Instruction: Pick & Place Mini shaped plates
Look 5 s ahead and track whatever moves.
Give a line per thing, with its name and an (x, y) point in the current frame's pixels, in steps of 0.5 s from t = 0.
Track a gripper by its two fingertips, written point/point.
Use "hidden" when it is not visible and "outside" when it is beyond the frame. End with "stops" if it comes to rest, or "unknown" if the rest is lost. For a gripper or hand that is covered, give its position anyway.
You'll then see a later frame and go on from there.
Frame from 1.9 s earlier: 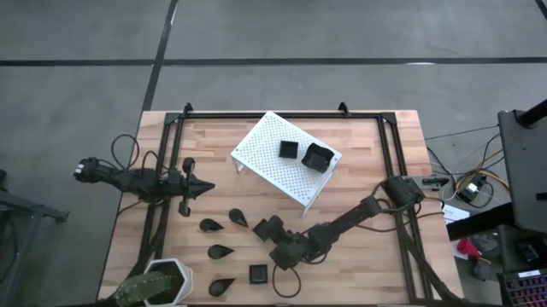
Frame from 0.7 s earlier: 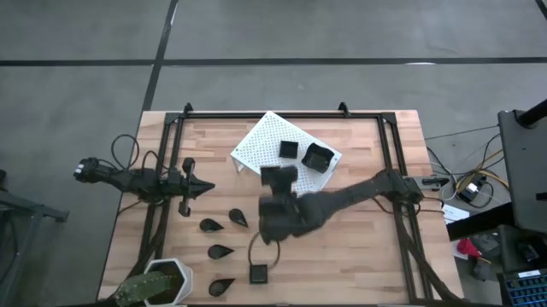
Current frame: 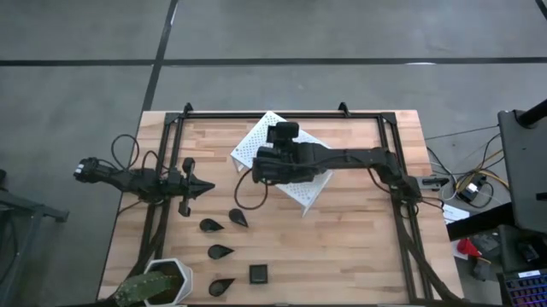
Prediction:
black square mini plate: (277, 135) (278, 135) (284, 139) (287, 144) stops
robot's right gripper: (276, 143)/(276, 143) (277, 142)/(277, 142) (286, 144)/(286, 144) (285, 153)/(285, 153) (286, 154)/(286, 154) (286, 155)/(286, 153) (282, 162)/(282, 158) (274, 189)/(274, 185) (274, 238)/(272, 235) (273, 256)/(271, 255) (268, 265)/(266, 264)

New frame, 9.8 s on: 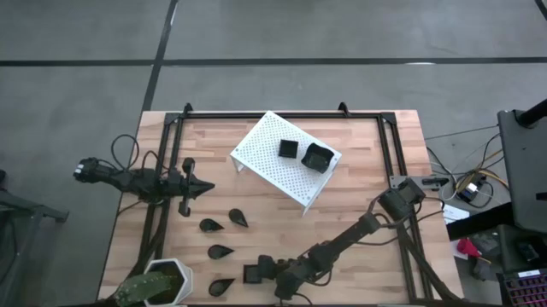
black square mini plate: (252, 274) (252, 274) (252, 274) (252, 274) (252, 274) (251, 274) (251, 274) (250, 268) (247, 249) (252, 212) (265, 178)
robot's right gripper: (261, 272)/(260, 272) (261, 272)/(261, 272) (263, 271)/(262, 270) (264, 273)/(260, 272) (262, 271)/(259, 271) (259, 272)/(257, 271) (258, 272)/(256, 272) (257, 268)/(257, 268) (253, 252)/(253, 252) (255, 221)/(255, 221) (269, 185)/(269, 185)

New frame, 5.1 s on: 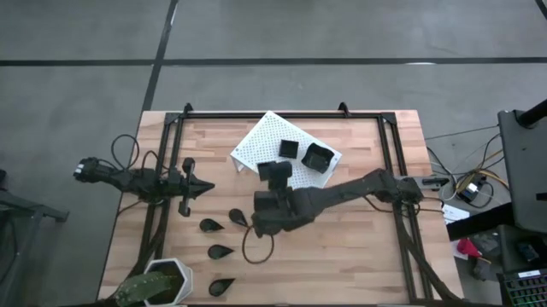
black square mini plate: (268, 171) (280, 155) (286, 146) stops
robot's right gripper: (270, 179)/(270, 179) (280, 163)/(280, 163) (285, 154)/(285, 154) (288, 153)/(288, 153) (288, 153)/(288, 153) (287, 152)/(287, 152) (287, 157)/(288, 152) (284, 170)/(285, 169) (272, 201)/(272, 201) (275, 228)/(275, 228) (299, 201)/(299, 201)

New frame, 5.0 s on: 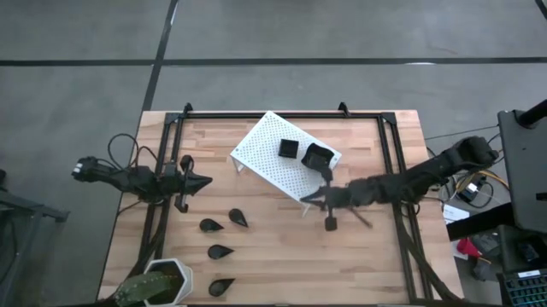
robot's left gripper: (212, 179)/(212, 179) (216, 182)/(216, 182) (224, 185)/(224, 185) (231, 190)/(231, 190) (240, 197)/(240, 198) (240, 213)/(239, 219) (239, 225)/(237, 231) (239, 223)/(238, 228) stops
robot's right gripper: (299, 201)/(299, 201) (325, 167)/(325, 167) (337, 163)/(337, 163) (340, 167)/(340, 167) stops

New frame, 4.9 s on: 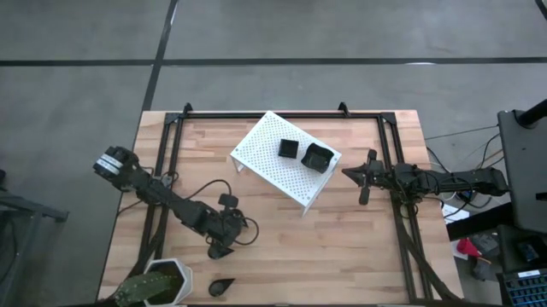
black teardrop mini plate: (238, 217) (239, 216) (240, 215) (245, 196) (251, 167) (260, 148) stops
robot's left gripper: (240, 223)/(240, 225) (241, 223)/(240, 224) (242, 222)/(242, 222) (244, 205)/(244, 205) (252, 169)/(252, 169) (258, 151)/(258, 151) (259, 154)/(259, 154) (259, 151)/(259, 151) (260, 148)/(260, 150) stops

